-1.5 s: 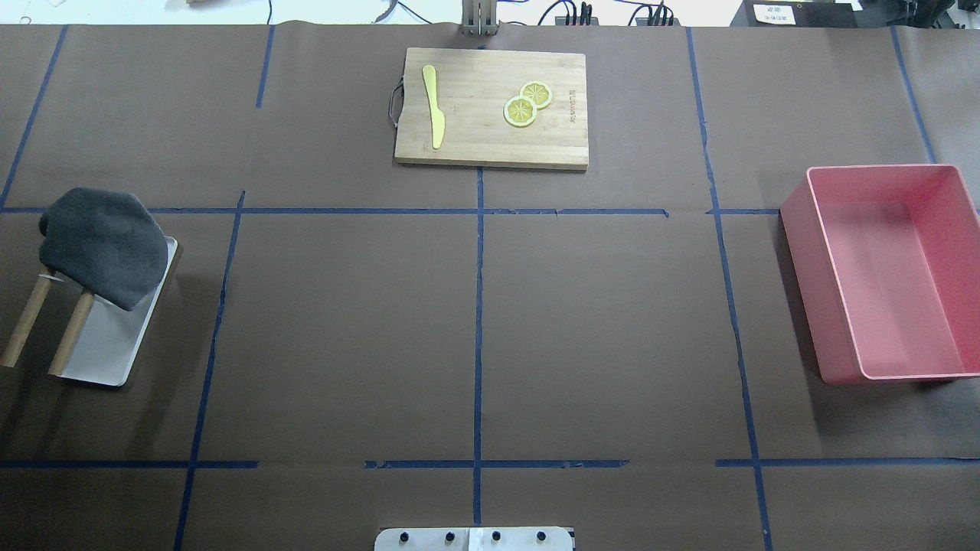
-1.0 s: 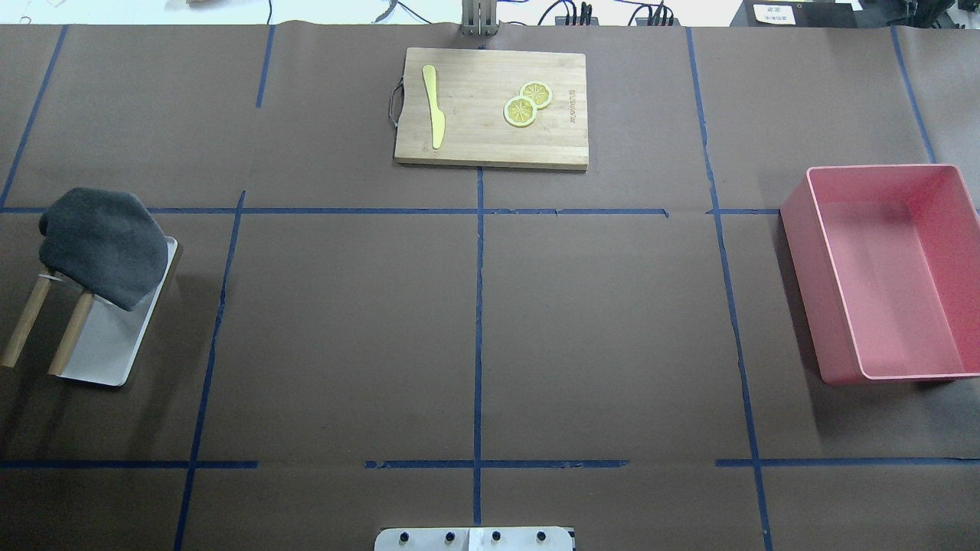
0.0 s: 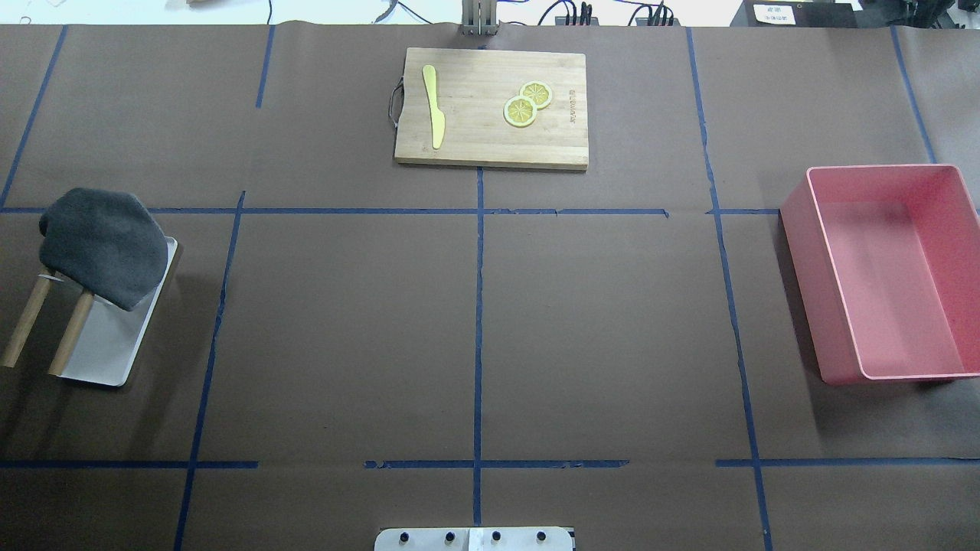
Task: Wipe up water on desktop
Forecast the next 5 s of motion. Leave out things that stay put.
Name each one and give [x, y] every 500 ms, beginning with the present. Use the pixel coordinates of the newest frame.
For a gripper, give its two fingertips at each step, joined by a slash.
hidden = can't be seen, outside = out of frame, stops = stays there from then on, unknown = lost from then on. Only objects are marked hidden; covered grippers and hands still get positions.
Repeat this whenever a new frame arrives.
dark grey cloth: [104, 245] [104, 245] [104, 245] [104, 245] [104, 245] [105, 232] [182, 229] [300, 232] [387, 231] [425, 222] [463, 212]
robot's left gripper: outside outside outside/[41, 201] [23, 207]/[73, 214] [49, 212]/[72, 215] [67, 207]/[68, 207] [116, 167]/[118, 167] [281, 185]/[283, 185] [378, 206]/[380, 205] [423, 189]/[425, 189] [453, 181]/[454, 180]
robot's right gripper: outside outside outside outside outside outside outside [972, 238]/outside [906, 225]/[947, 211] [786, 205]/[827, 200] [675, 214]/[721, 210]

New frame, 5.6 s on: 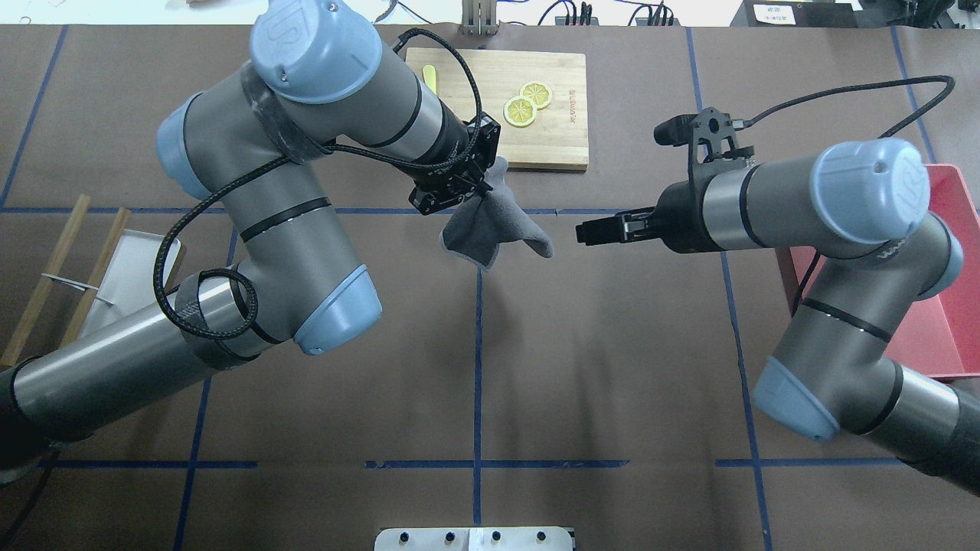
dark grey cloth: [493, 220] [497, 230] [504, 236] [512, 241] [515, 241] [540, 261] [584, 302] [629, 344] [574, 344] [590, 327] [673, 314]
robot's left gripper: [487, 195]/[488, 194] [494, 204]/[495, 203] [504, 209]/[505, 208] [513, 218]/[514, 217] [514, 221]/[516, 219] [483, 213]/[508, 188] [362, 192]/[417, 143] [227, 175]/[289, 144] [116, 157]/[193, 148] [18, 144]/[103, 151] outside/[38, 155]
robot's right gripper: [555, 243]/[605, 233] [513, 260]/[565, 247] [504, 266]/[557, 251] [507, 266]/[544, 256] [523, 262]/[526, 261] [549, 271]/[552, 270] [606, 324]/[609, 324] [622, 354]/[625, 354] [542, 344]/[545, 344] [572, 322]/[575, 322] [676, 320]/[679, 320]

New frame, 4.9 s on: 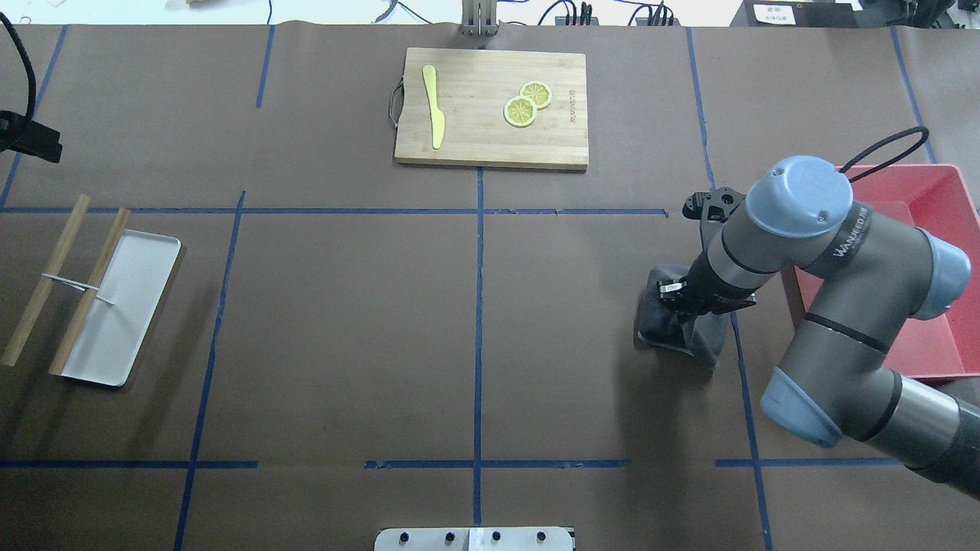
dark grey cloth: [680, 314] [634, 316] [589, 319] [569, 315] [668, 281] [780, 271] [891, 262] [936, 262] [919, 272] [902, 282] [893, 288]
robot's left gripper: outside/[44, 154] outside/[21, 155] outside/[3, 149] outside outside outside outside outside outside outside outside
robot's right gripper: [667, 319]/[670, 319] [631, 321]/[634, 322] [520, 317]/[523, 318] [556, 314]/[559, 315] [674, 282]/[678, 282] [859, 235]/[863, 236] [948, 259]/[952, 260] [916, 269]/[937, 271] [909, 253]/[968, 257] outside outside

